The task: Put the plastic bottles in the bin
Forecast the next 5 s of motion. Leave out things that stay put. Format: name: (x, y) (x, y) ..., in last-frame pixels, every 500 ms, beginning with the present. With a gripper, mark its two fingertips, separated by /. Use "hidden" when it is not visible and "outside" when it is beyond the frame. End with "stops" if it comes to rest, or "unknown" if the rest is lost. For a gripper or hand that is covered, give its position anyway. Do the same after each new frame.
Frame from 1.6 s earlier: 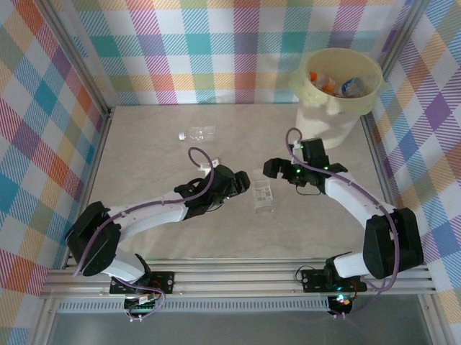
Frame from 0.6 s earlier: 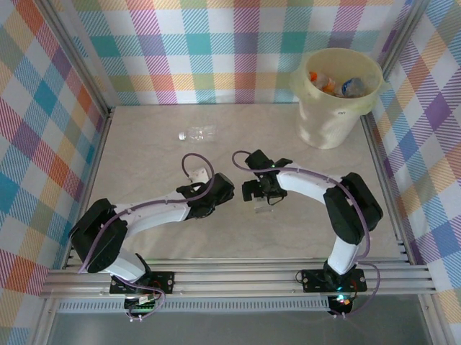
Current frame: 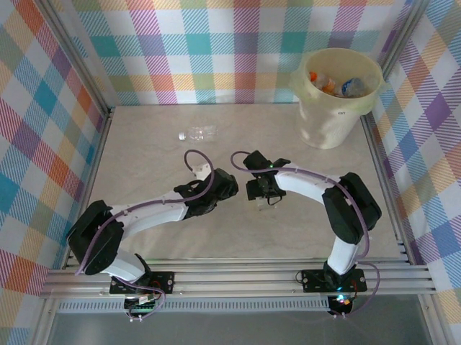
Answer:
clear bottle with white label: (264, 190) (263, 163) (270, 132) (311, 86) (343, 53) (335, 71) (333, 78) (333, 78) (333, 80) (333, 79) (335, 75)
robot's left gripper: (205, 191)/(229, 182) (210, 175)/(232, 171) (231, 169)/(248, 174) (233, 172)/(250, 175) (230, 172)/(247, 174) (229, 172)/(247, 174) (228, 173)/(247, 174) (226, 173)/(245, 173) (226, 176)/(246, 176) stops
robot's right gripper: (254, 194)/(274, 191) (251, 170)/(271, 168) (262, 135)/(281, 135) (302, 70)/(321, 75) (338, 55)/(356, 65) (334, 54)/(353, 69) (335, 53)/(354, 69) (331, 57)/(351, 72) (326, 63)/(346, 77) (324, 63)/(343, 76) (335, 49)/(356, 62)

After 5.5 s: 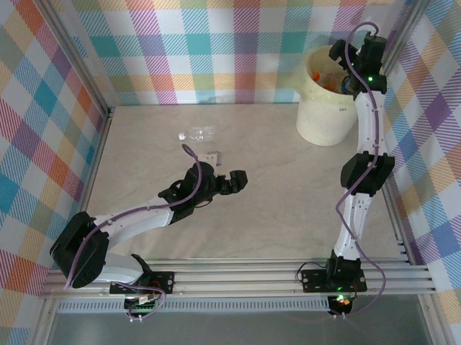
clear bottle with white cap: (198, 134) (198, 134) (198, 134) (198, 134) (198, 134) (198, 136) (199, 139) (202, 146) (227, 147) (252, 147) (265, 141)
robot's left gripper: (222, 175)/(243, 174) (187, 149)/(211, 142) (167, 141)/(189, 129) (181, 144)/(195, 124) (186, 143)/(191, 120) (190, 146)/(193, 127) (192, 143)/(194, 131) (195, 149)/(202, 137) (236, 139)/(246, 134) (255, 140)/(263, 139) (254, 140)/(267, 139)
robot's right gripper: (340, 47)/(360, 61) (342, 51)/(364, 64) (329, 78)/(351, 88) (292, 132)/(306, 137) (293, 151)/(308, 155) (295, 152)/(310, 157) (295, 154)/(311, 159) (281, 155)/(294, 160) (263, 162)/(274, 163) (251, 167)/(258, 163) (252, 164)/(256, 163)

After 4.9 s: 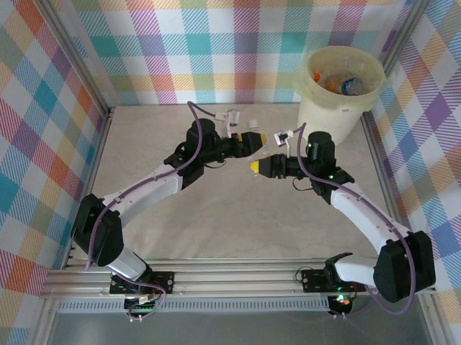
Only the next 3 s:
clear bottle with white cap: (258, 147) (292, 117) (334, 52) (331, 67) (329, 77) (327, 80) (327, 80)
robot's left gripper: (256, 140)/(265, 139) (215, 131)/(236, 128) (159, 157)/(188, 149) (144, 167)/(173, 158) (117, 183)/(144, 171) (122, 191)/(147, 182) (140, 174)/(163, 169)
robot's right gripper: (251, 165)/(255, 164) (279, 131)/(287, 132) (322, 71)/(335, 73) (325, 68)/(345, 68) (322, 77)/(350, 78) (323, 141)/(350, 147) (310, 176)/(333, 180)

